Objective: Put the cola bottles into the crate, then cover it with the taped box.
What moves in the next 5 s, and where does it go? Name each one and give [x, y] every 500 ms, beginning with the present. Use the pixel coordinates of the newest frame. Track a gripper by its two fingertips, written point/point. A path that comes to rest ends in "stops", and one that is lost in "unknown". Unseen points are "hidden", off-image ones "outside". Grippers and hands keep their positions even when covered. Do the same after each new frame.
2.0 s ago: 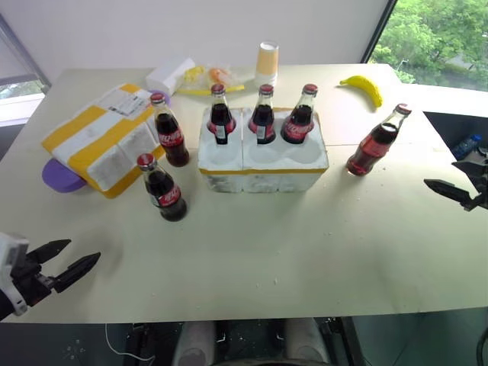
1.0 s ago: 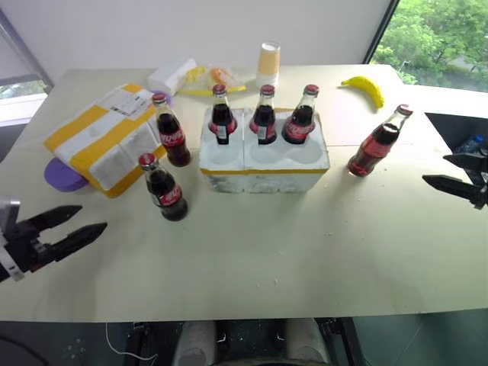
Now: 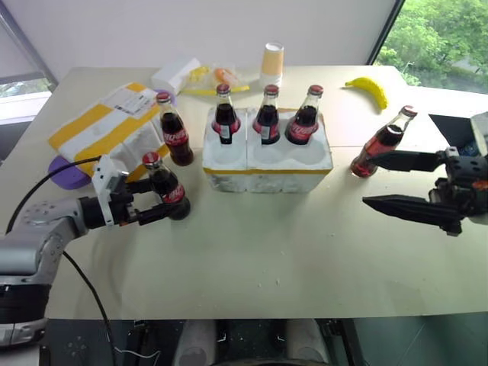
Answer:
glass cola bottle: [167, 188] [171, 187] [190, 154] [221, 117] [253, 111] [275, 119] [276, 140] [271, 144] [281, 145] stops
glass cola bottle: [175, 132] [179, 131] [181, 130] [181, 130] [181, 130] [181, 130] [179, 130] [177, 130] [188, 128] stops
glass cola bottle: [382, 145] [385, 146] [387, 147] [388, 147] [389, 148] [389, 148] [387, 147] [384, 146] [393, 151] stops
white foam box with yellow tape: [114, 138] [118, 137] [120, 135] [119, 135] [119, 134] [118, 133] [116, 133] [114, 134] [126, 131] stops
left gripper: [163, 181]/[180, 205] [173, 180]/[188, 198] [192, 148]/[206, 170] [222, 111]/[237, 137] [255, 105]/[267, 131] [276, 113]/[286, 136] [280, 130]/[286, 155] [242, 114]/[252, 143] [154, 124]/[185, 146] [167, 129]/[194, 144] [174, 127]/[199, 137]
right gripper: [369, 159]/[361, 199] [355, 160]/[351, 200] [349, 168]/[346, 208] [353, 175]/[349, 213] [361, 176]/[354, 215] [365, 176]/[356, 214] [369, 168]/[354, 204] [357, 158]/[341, 191] [349, 149]/[334, 183] [348, 148]/[332, 180] [347, 147]/[331, 180]

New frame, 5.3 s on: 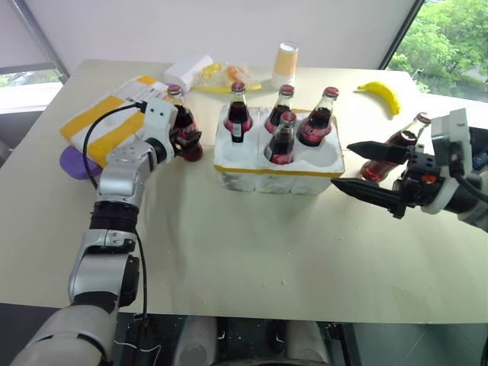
glass cola bottle: [281, 145] [281, 145] [281, 145] [281, 145] [281, 145] [281, 145] [276, 145] [274, 145] stops
glass cola bottle: [185, 126] [178, 79] [209, 84] [235, 119] [236, 137] [236, 143] [232, 143] [230, 143] [228, 143] stops
glass cola bottle: [393, 151] [393, 151] [393, 151] [393, 151] [393, 151] [392, 150] [388, 148] [385, 147] [384, 147] [371, 142] [351, 134]
white foam box with yellow tape: [124, 130] [123, 129] [122, 128] [120, 128] [120, 128] [121, 129] [117, 130] [114, 131] [113, 132] stops
left gripper: [178, 126]/[202, 133] [181, 74]/[203, 94] [216, 80]/[231, 104] [239, 116]/[248, 141] [225, 115]/[235, 145] [215, 133]/[225, 167] [216, 150]/[226, 187] [217, 149]/[229, 185] [217, 145]/[231, 182] stops
right gripper: [346, 146]/[330, 180] [346, 149]/[331, 182] [352, 151]/[336, 184] [358, 153]/[340, 185] [363, 152]/[343, 182] [397, 156]/[368, 171] [417, 159]/[386, 159] [405, 155]/[374, 153] [395, 140]/[362, 146] [378, 130]/[347, 141] [351, 127]/[323, 139]

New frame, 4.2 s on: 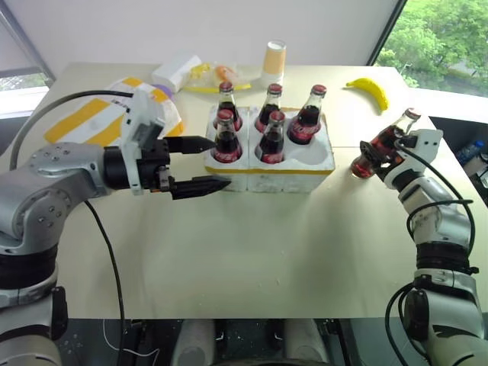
glass cola bottle: [384, 146] [363, 139] [343, 131] [321, 130] [317, 137] [312, 143] stops
white foam box with yellow tape: [111, 132] [111, 132] [110, 132] [110, 133] [110, 133] [110, 133] [110, 133] [110, 131] [108, 122] [105, 37] [279, 63]
left gripper: [217, 144]/[232, 181] [216, 144]/[232, 180] [215, 143]/[231, 179] [214, 143]/[231, 178] [122, 143]/[168, 184] [29, 143]/[105, 190] [25, 155]/[79, 190] [52, 159]/[82, 184] [58, 149]/[75, 164] [32, 67]/[46, 80] [180, 59]/[185, 75]
right gripper: [394, 131]/[361, 143] [367, 128]/[337, 140] [340, 126]/[314, 138] [316, 129]/[292, 139] [350, 113]/[328, 132] [384, 96]/[365, 125] [374, 102]/[363, 140] [365, 104]/[358, 150] [370, 102]/[361, 147] [376, 114]/[365, 156] [375, 119]/[361, 158]

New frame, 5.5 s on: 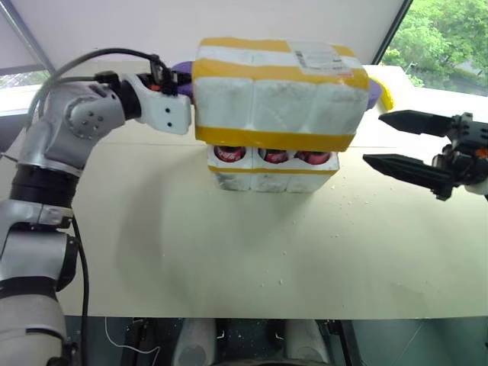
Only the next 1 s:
white foam box with yellow tape: [279, 95] [278, 117] [274, 117]
left gripper: [194, 76]/[194, 92] [196, 91]/[197, 128] [125, 133]/[140, 164]
right gripper: [378, 117]/[362, 157] [377, 124]/[363, 162] [380, 143]/[369, 177]

